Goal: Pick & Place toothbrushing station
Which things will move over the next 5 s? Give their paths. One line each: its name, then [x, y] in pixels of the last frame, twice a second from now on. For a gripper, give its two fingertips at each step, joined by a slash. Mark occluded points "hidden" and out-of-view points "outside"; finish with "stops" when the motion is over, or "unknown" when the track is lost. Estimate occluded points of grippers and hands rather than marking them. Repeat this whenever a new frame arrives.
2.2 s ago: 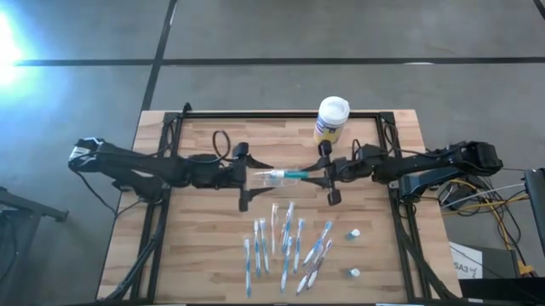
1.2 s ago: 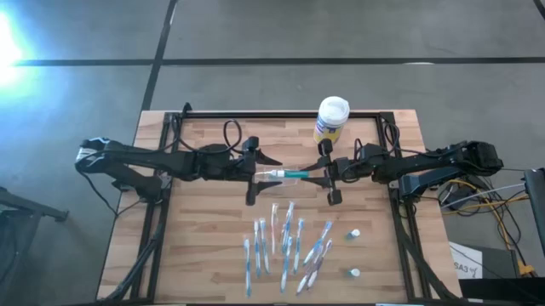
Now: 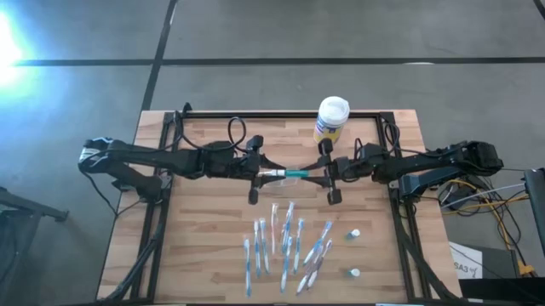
teal toothpaste tube with white cap: [290, 173] [290, 173] [288, 174] [267, 160] [258, 153] [269, 156] hidden hidden hidden hidden hidden
robot's left gripper: [286, 169]/[286, 176] [285, 170]/[285, 176] [282, 169]/[282, 175] [259, 155]/[260, 161] [253, 147]/[254, 153] [267, 152]/[268, 157] [271, 160]/[272, 166] [271, 160]/[271, 165] [274, 163]/[274, 169] [277, 166]/[277, 171] [283, 168]/[282, 174]
robot's right gripper: [302, 177]/[301, 171] [302, 177]/[301, 171] [308, 181]/[306, 168] [320, 184]/[318, 173] [332, 178]/[331, 177] stops

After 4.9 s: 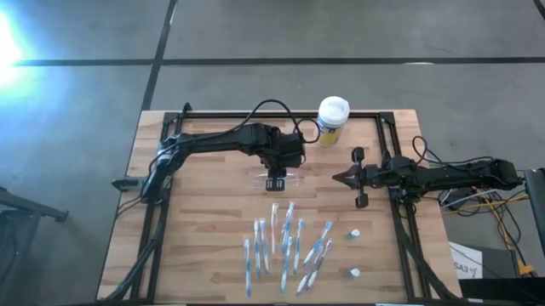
robot's left gripper: [282, 168]/[282, 174] [283, 166]/[283, 172] [283, 159]/[283, 165] [275, 162]/[275, 167] [273, 164]/[273, 170] [273, 168]/[273, 173] [273, 167]/[273, 175] [271, 161]/[272, 173] [258, 143]/[260, 154] [244, 149]/[244, 149] [235, 163]/[235, 164]

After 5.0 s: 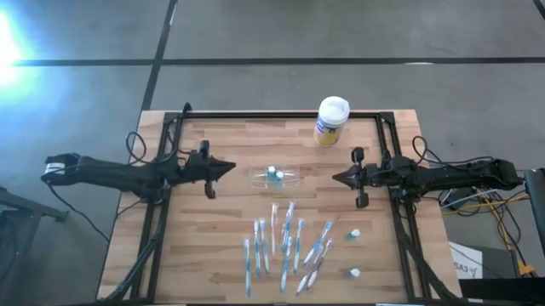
robot's left gripper: [235, 163]/[235, 164] [233, 166]/[234, 166] [234, 172]/[234, 172] stops
robot's right gripper: [332, 177]/[332, 177] [333, 176]/[333, 176] [334, 171]/[334, 171] [333, 171]/[333, 171] [329, 183]/[329, 183] [333, 208]/[333, 207] [348, 231]/[348, 220] [354, 238]/[355, 225] [356, 240]/[357, 227] [353, 243]/[354, 231] [354, 241]/[354, 236]

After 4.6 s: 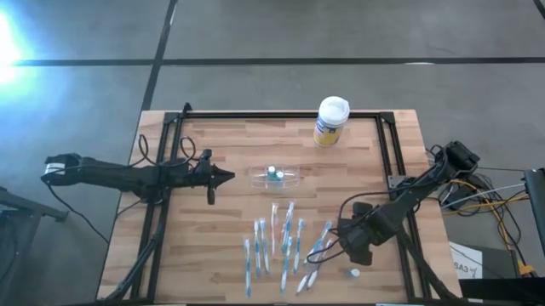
robot's right gripper: [353, 244]/[354, 233] [354, 241]/[354, 236] [347, 235]/[347, 230] [317, 198]/[316, 193] [287, 173]/[286, 168] [276, 176]/[274, 172] [276, 171]/[273, 167] [276, 172]/[274, 168] [275, 173]/[272, 169] [273, 177]/[271, 173] [274, 178]/[271, 174]

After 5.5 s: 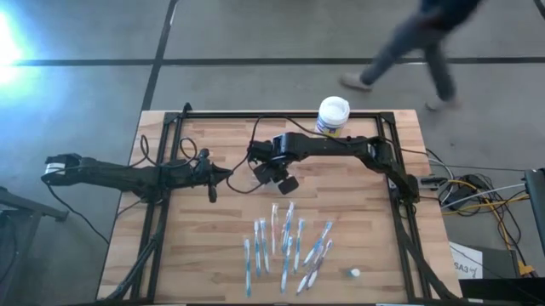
robot's right gripper: [272, 177]/[269, 173] [270, 179]/[266, 172] [269, 173]/[265, 165] [307, 176]/[305, 167] [351, 192]/[351, 185] [354, 216]/[354, 215] [359, 226]/[359, 226] [356, 245]/[357, 239] [354, 279]/[358, 266] stops

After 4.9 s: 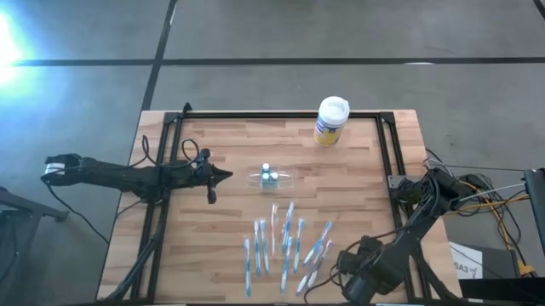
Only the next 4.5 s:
teal toothpaste tube with white cap: hidden hidden hidden hidden hidden hidden hidden [340, 225] [338, 212] [337, 207]
robot's right gripper: [356, 280]/[360, 265] [356, 277]/[360, 263] [353, 280]/[357, 267] [353, 281]/[356, 268] [353, 280]/[356, 268] [354, 276]/[356, 270] [346, 266]/[346, 260] [348, 229]/[348, 223] [346, 212]/[346, 207] [345, 210]/[345, 205]

